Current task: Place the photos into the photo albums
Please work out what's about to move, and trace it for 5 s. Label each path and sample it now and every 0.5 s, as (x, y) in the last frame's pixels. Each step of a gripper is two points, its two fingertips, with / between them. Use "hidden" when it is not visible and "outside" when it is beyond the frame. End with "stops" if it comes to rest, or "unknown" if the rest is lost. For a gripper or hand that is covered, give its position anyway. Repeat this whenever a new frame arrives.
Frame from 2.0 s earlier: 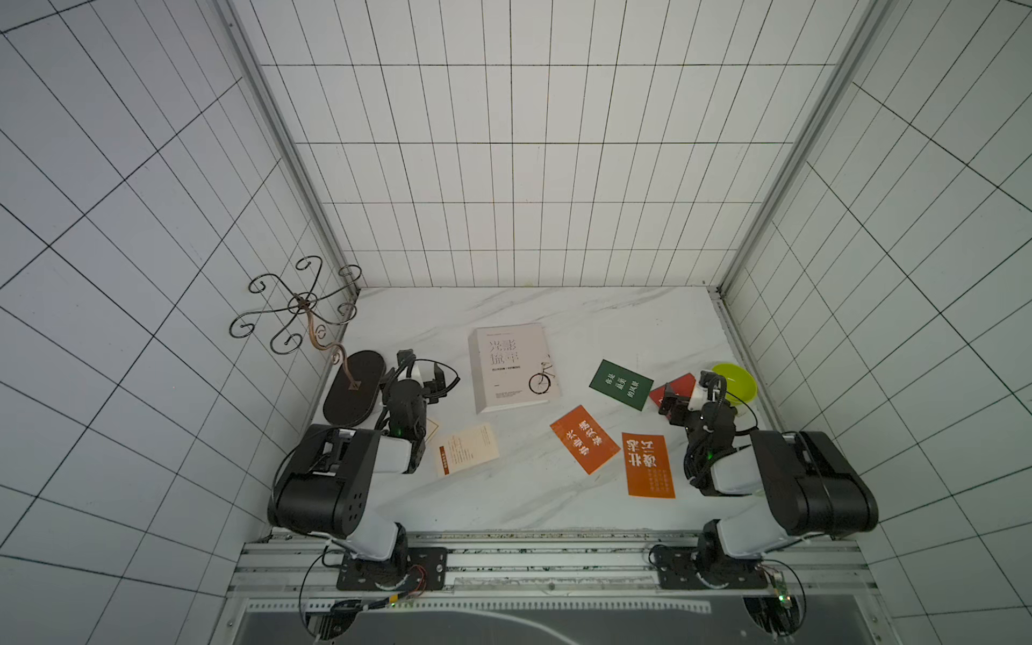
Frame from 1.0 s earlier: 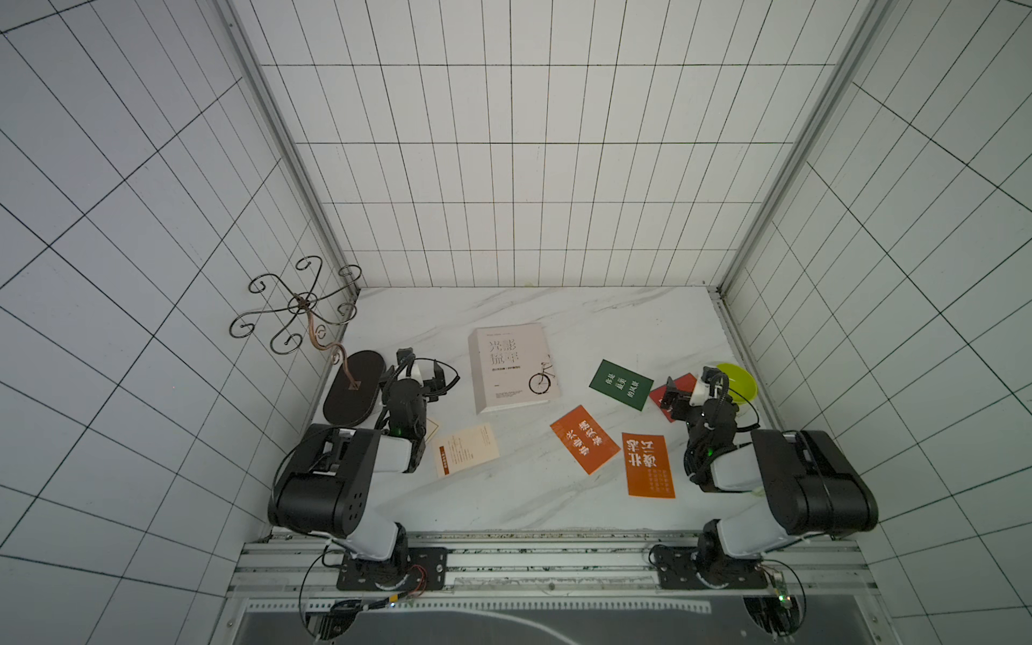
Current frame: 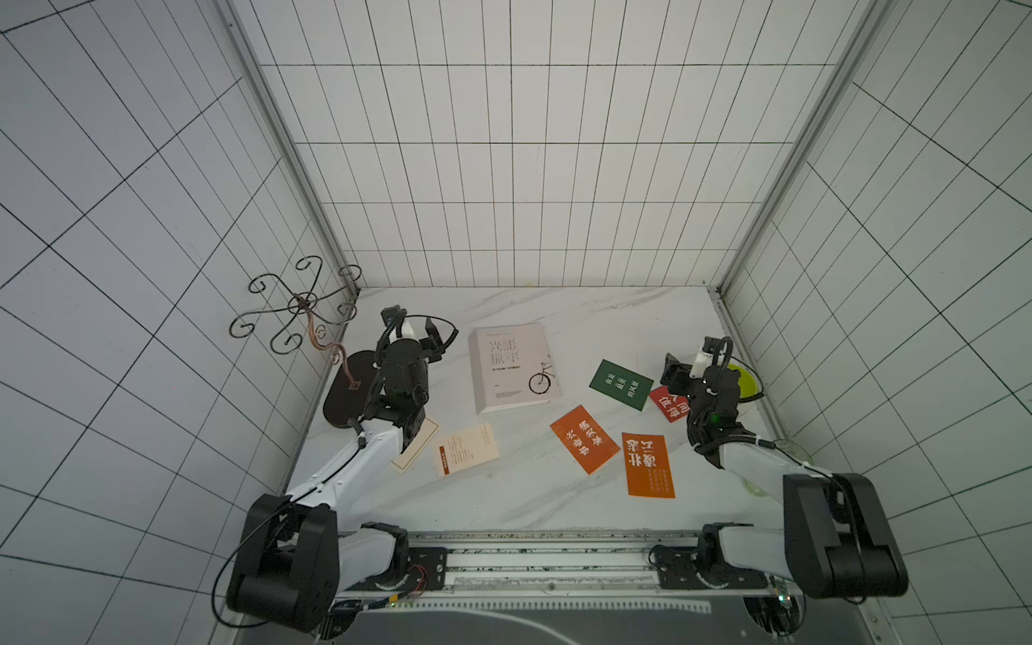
robot's left gripper: (395, 329)/(427, 320) (444, 338)/(473, 335) (473, 361)/(498, 359) (474, 372)/(498, 367) (470, 381)/(493, 372) (471, 383)/(492, 372) stops
robot's right gripper: (669, 355)/(701, 361) (595, 343)/(619, 342) (576, 355)/(596, 357) (570, 343)/(590, 346) (562, 350)/(579, 353) (554, 359)/(571, 365) (549, 370)/(565, 377) (543, 371)/(557, 378) (541, 369)/(553, 378) (541, 374)/(550, 380) (543, 376)/(545, 377)

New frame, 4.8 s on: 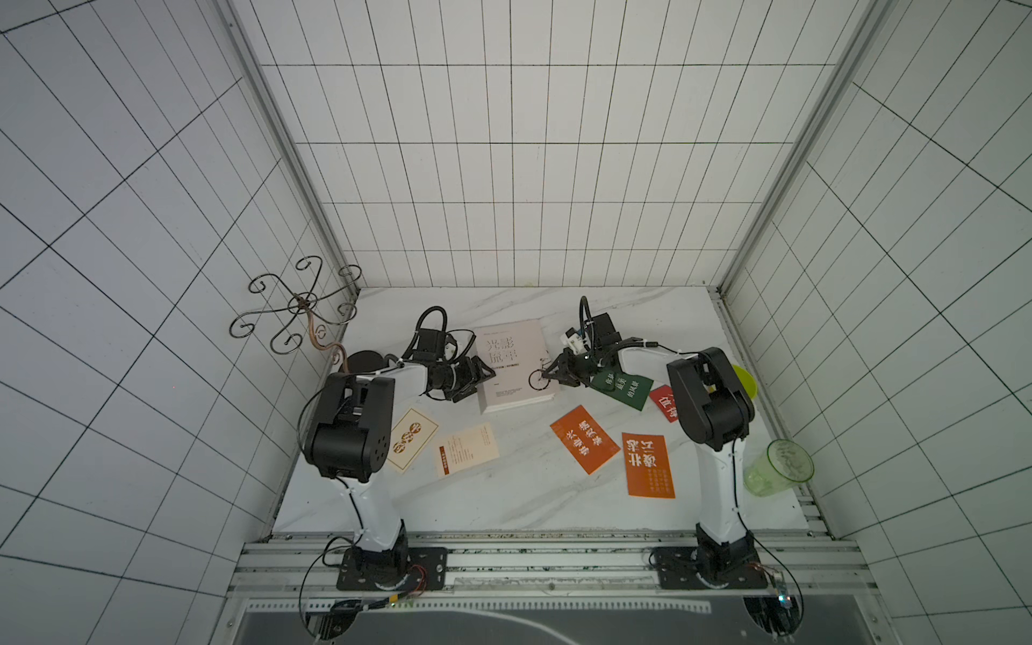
pale pink photo album: (516, 364) (515, 363) (518, 360) (527, 351) (534, 344) stops
robot's left gripper: (477, 389)/(495, 375) (477, 388)/(494, 374) (480, 388)/(497, 375) (475, 375)/(496, 367) (503, 355)/(533, 365) (519, 364)/(546, 378) (524, 362)/(547, 375) (525, 352)/(541, 360) (530, 354)/(532, 355) (527, 354)/(530, 356) (519, 351)/(522, 351)
robot's right gripper: (543, 375)/(547, 379) (538, 370)/(542, 374) (539, 369)/(541, 371) (549, 360)/(552, 361) (553, 347)/(556, 349) (550, 345)/(552, 347) (545, 341)/(548, 343) (542, 339)/(544, 341) (541, 334)/(543, 337) (544, 319)/(552, 328) (566, 316)/(573, 325)

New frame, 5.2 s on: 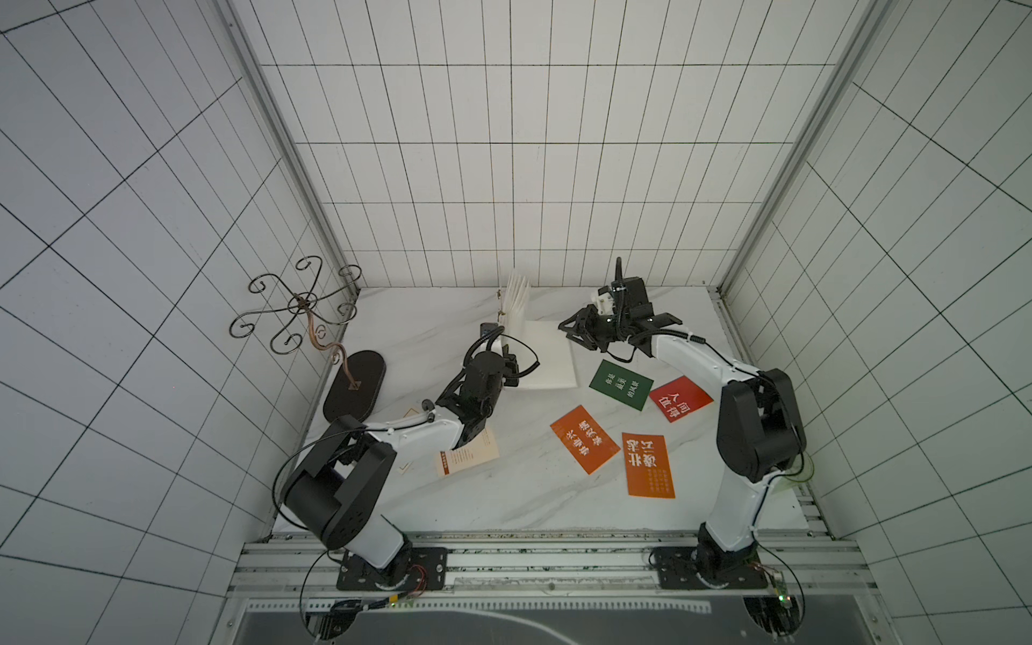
pale pink photo album: (532, 339) (518, 335) stops
robot's left gripper: (503, 347)/(506, 347) (480, 352)/(482, 352) (479, 357)/(481, 356) (478, 356)/(480, 355) (475, 368)/(485, 361) (476, 373)/(487, 366) (471, 367)/(483, 361) (490, 355)/(504, 354) (532, 369)/(545, 374) (572, 349)/(584, 352) (599, 350)/(611, 352)
robot's right gripper: (559, 326)/(566, 334) (540, 374)/(548, 380) (537, 363)/(546, 368) (528, 346)/(536, 350) (530, 349)/(538, 353) (530, 338)/(539, 342) (538, 322)/(546, 326) (568, 337)/(578, 341) (614, 372)/(626, 378) (643, 393)/(656, 400) (649, 391)/(661, 400)

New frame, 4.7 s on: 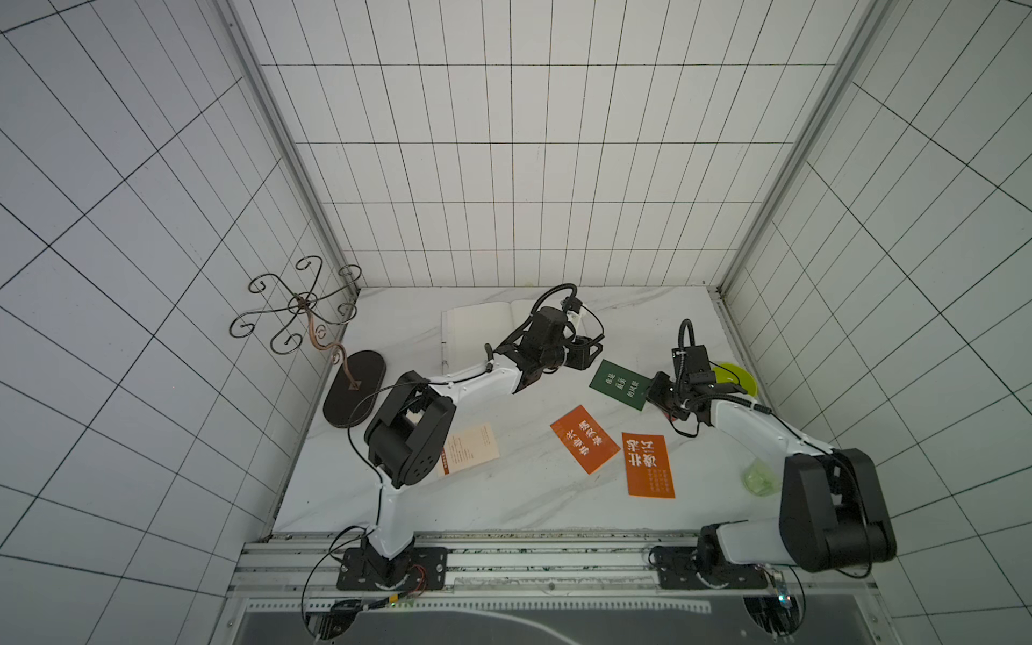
robot's left gripper: (588, 345)/(601, 347) (607, 353)/(619, 356) (613, 357)/(625, 359) (610, 370)/(623, 372) (604, 377)/(616, 380) (602, 378)/(614, 381) (598, 379)/(610, 381) (596, 379)/(608, 382) (585, 385)/(598, 388) stops
robot's right gripper: (646, 391)/(659, 399) (652, 389)/(664, 398) (655, 389)/(666, 398) (652, 393)/(663, 402) (646, 393)/(657, 402) (643, 390)/(653, 399) (646, 376)/(656, 384) (644, 373)/(653, 381) (639, 372)/(647, 380) stops

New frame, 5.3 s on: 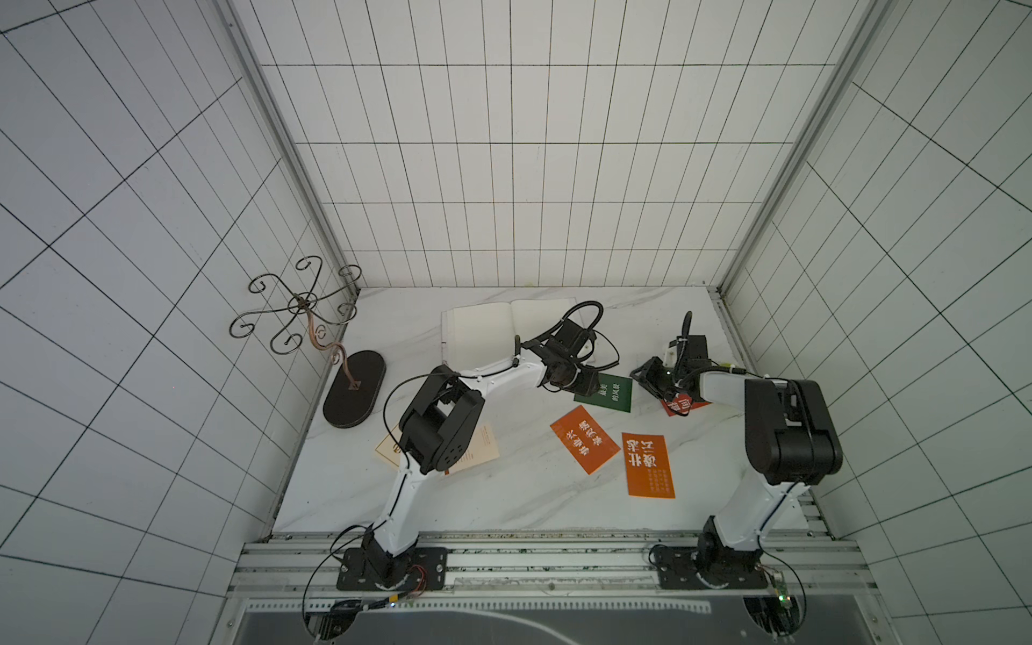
green card with white text: (603, 390) (603, 390) (600, 390) (598, 390) (598, 389) (598, 388) (598, 386) (598, 387) (600, 385) (603, 379) (600, 356)
robot's left gripper: (586, 384)/(599, 388) (573, 400)/(586, 403) (569, 394)/(582, 397) (576, 399)/(589, 402) (574, 399)/(586, 403) (572, 397)/(584, 401) (569, 394)/(582, 398) (569, 393)/(582, 397) (570, 393)/(582, 397) (568, 394)/(580, 397) (542, 339)/(555, 340)
robot's right gripper: (632, 374)/(640, 382) (628, 374)/(635, 382) (622, 372)/(628, 379) (622, 372)/(628, 379) (622, 372)/(629, 379) (619, 368)/(626, 373) (616, 374)/(619, 379) (615, 374)/(617, 379) (613, 379)/(614, 381) (619, 371)/(619, 371) (614, 348)/(615, 349)

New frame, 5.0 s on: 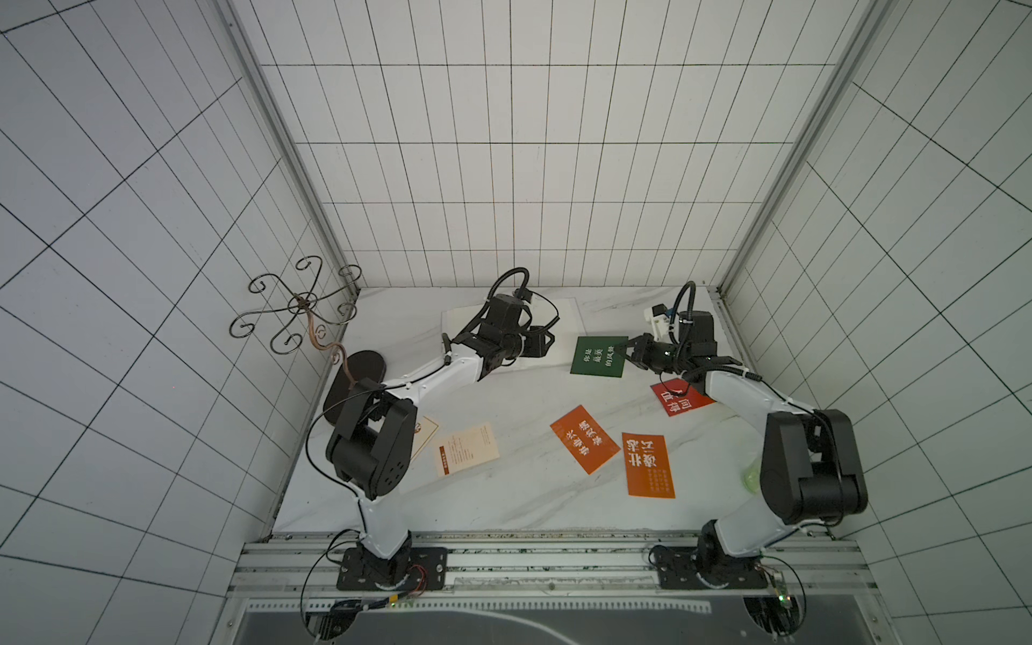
green card with white text: (600, 356) (561, 334) (549, 336) (543, 342) (540, 347) (532, 350) (531, 355) stops
robot's left gripper: (541, 339)/(554, 339) (496, 327)/(508, 325) (485, 345)/(498, 344) (475, 352)/(489, 350) (456, 348)/(469, 345) (440, 348)/(453, 344) (447, 351)/(460, 346) stops
robot's right gripper: (614, 348)/(614, 348) (574, 324)/(574, 324) (559, 326)/(560, 326) (556, 335)/(556, 335) (556, 341)/(556, 341) (546, 343)/(547, 343) (544, 346)/(544, 346) (544, 341)/(544, 341) (545, 353)/(546, 354) (549, 349)/(556, 352) (551, 352)/(555, 354)

